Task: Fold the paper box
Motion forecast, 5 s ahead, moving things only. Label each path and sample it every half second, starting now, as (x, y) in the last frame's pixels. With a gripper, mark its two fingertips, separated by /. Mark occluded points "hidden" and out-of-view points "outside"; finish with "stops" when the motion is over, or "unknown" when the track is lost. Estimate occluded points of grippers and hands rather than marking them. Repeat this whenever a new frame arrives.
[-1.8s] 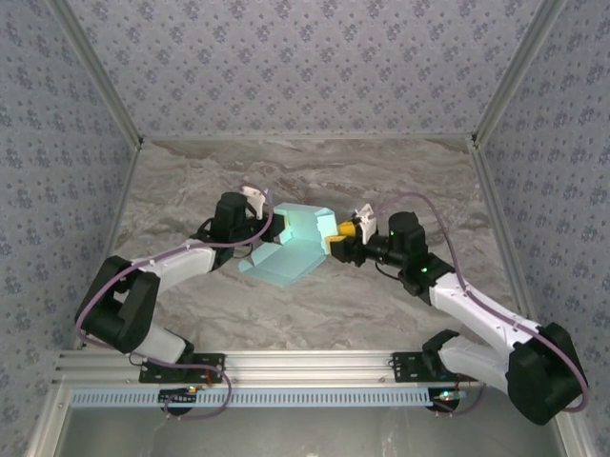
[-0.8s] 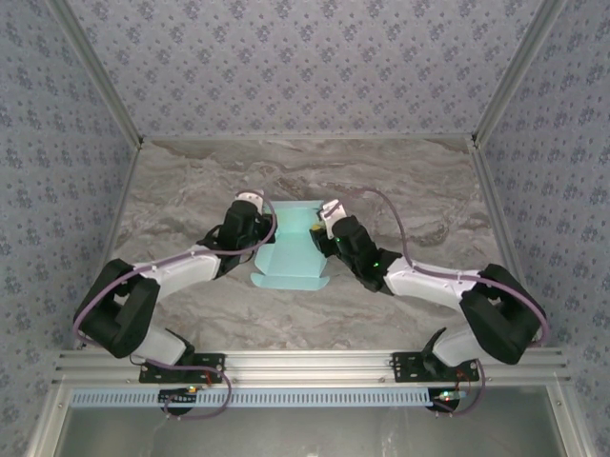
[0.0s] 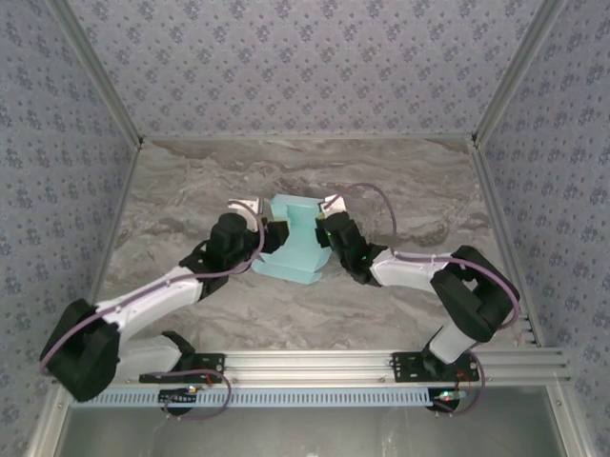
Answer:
mint green paper box: (295, 239) (310, 246) (305, 246) (299, 248) (293, 253) (290, 252) (289, 253) stops
robot's left gripper: (266, 220)/(284, 222) (245, 223)/(268, 228) (277, 227)/(285, 231) (277, 220)/(288, 225) (282, 220)/(283, 220) (279, 219)/(287, 222) (277, 213)/(289, 220) (284, 219)/(288, 222) (285, 228)/(289, 233) (279, 223)/(289, 235) (262, 224)/(273, 234)
robot's right gripper: (322, 216)/(330, 214) (328, 218)/(333, 215) (326, 222)/(331, 220) (326, 224)/(331, 223) (326, 231)/(332, 230) (325, 238)/(332, 238) (326, 239)/(332, 240) (322, 241)/(328, 241) (318, 240)/(325, 239) stops

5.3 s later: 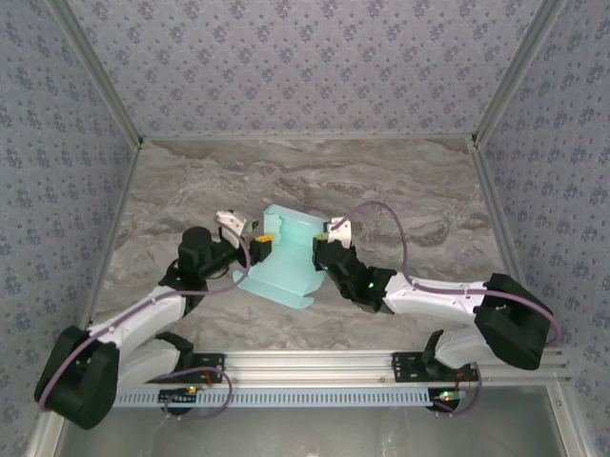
mint green paper box: (286, 256) (281, 261) (278, 260) (276, 261) (276, 258) (276, 252) (275, 246) (276, 244) (278, 245) stops
robot's left gripper: (258, 223)/(273, 235) (266, 217)/(271, 221) (268, 217)/(270, 219) (272, 218)/(273, 218) (262, 216)/(264, 216) (248, 213)/(250, 213) (247, 214)/(248, 214) (243, 215)/(244, 215) stops
robot's right gripper: (319, 237)/(325, 236) (315, 241)/(321, 240) (313, 244)/(319, 243) (314, 246)/(320, 245) (304, 238)/(325, 237) (304, 236)/(324, 226) (297, 230)/(307, 223) (296, 213)/(301, 211) (298, 210)/(305, 209) (300, 215)/(315, 211) (300, 217)/(318, 209)

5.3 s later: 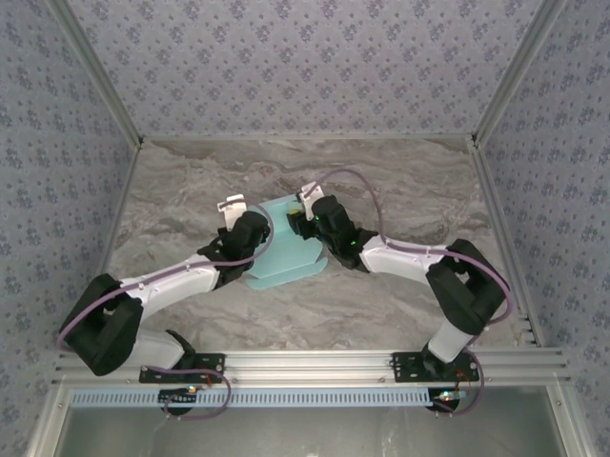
mint green paper box: (281, 242) (280, 243) (281, 246) (281, 241) (281, 238) (283, 241) (284, 243) (282, 236) (284, 231) (287, 233) (290, 230)
robot's right gripper: (293, 211)/(307, 204) (297, 204)/(304, 201) (300, 205)/(314, 202) (301, 217)/(319, 210) (298, 214)/(315, 208) (303, 212)/(314, 208) (304, 211)/(315, 208) (309, 211)/(329, 206) (312, 227)/(330, 238) (321, 237)/(341, 252) (312, 245)/(326, 256)

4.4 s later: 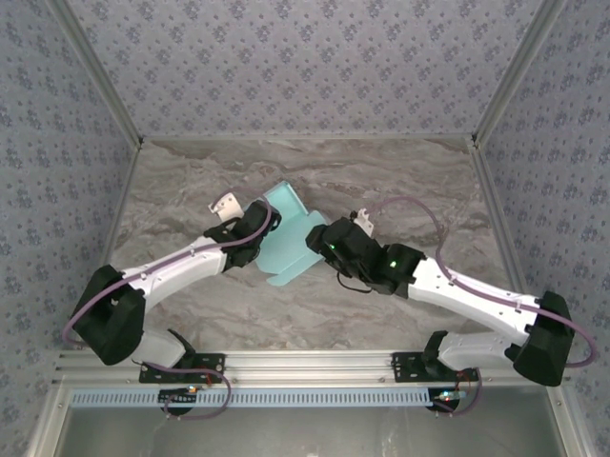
mint green paper box: (286, 233) (289, 231) (298, 227) (330, 220) (332, 229) (321, 257) (323, 272) (329, 268) (330, 259) (328, 249) (324, 237)
robot's left gripper: (241, 221)/(242, 220) (242, 219)/(243, 218) (244, 226)/(253, 220) (231, 246)/(259, 232) (264, 238)/(291, 249) (268, 240)/(292, 255) (279, 252)/(299, 259) (282, 259)/(301, 260) (290, 264)/(306, 264) (296, 261)/(304, 261) (292, 246)/(301, 244)
robot's right gripper: (314, 236)/(333, 250) (314, 243)/(331, 257) (321, 245)/(322, 246) (357, 226)/(358, 226) (358, 232)/(359, 231) (356, 246)/(356, 245) (355, 252)/(355, 251) (360, 247)/(360, 246) (359, 243)/(359, 242) (353, 246)/(357, 233) (387, 217)/(407, 215)

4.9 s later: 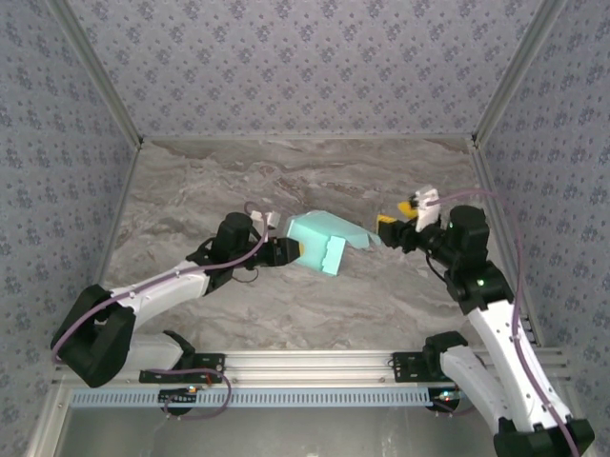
mint green paper box: (326, 240) (318, 224) (314, 213) (315, 208) (317, 206) (317, 212) (322, 216) (322, 219) (323, 213) stops
robot's left gripper: (294, 250)/(302, 249) (285, 237)/(294, 233) (286, 236)/(294, 232) (286, 235)/(295, 231) (288, 237)/(296, 233) (289, 241)/(299, 238) (292, 240)/(302, 237) (292, 238)/(303, 235) (295, 236)/(305, 234) stops
robot's right gripper: (379, 217)/(399, 207) (358, 247)/(369, 251) (323, 226)/(335, 229) (328, 227)/(341, 229) (322, 231)/(330, 232) (323, 235)/(330, 236) (322, 235)/(335, 236) (333, 237)/(348, 239) (332, 229)/(342, 231) (330, 225)/(338, 227) (333, 225)/(340, 226)

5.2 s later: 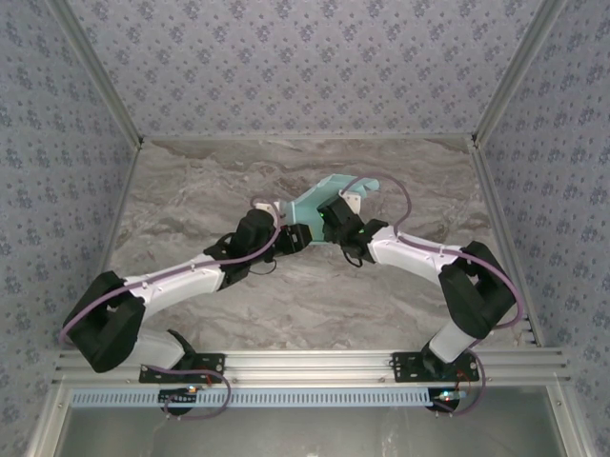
mint green paper box: (326, 207) (334, 210) (330, 217) (323, 231) (318, 236) (316, 236) (315, 238) (316, 241) (318, 249) stops
robot's left gripper: (301, 235)/(311, 232) (307, 236)/(317, 234) (304, 240)/(313, 236) (299, 256)/(315, 247) (270, 250)/(295, 245) (265, 226)/(286, 229) (280, 215)/(292, 218) (290, 220)/(296, 221) (293, 240)/(299, 240) (284, 257)/(300, 257) (259, 241)/(288, 237)
robot's right gripper: (335, 224)/(344, 225) (346, 222)/(363, 225) (373, 229)/(388, 232) (368, 224)/(383, 226) (358, 232)/(374, 228) (342, 227)/(357, 221) (340, 223)/(349, 221) (338, 225)/(346, 225) (341, 239)/(349, 241) (340, 250)/(357, 252) (355, 235)/(376, 243)

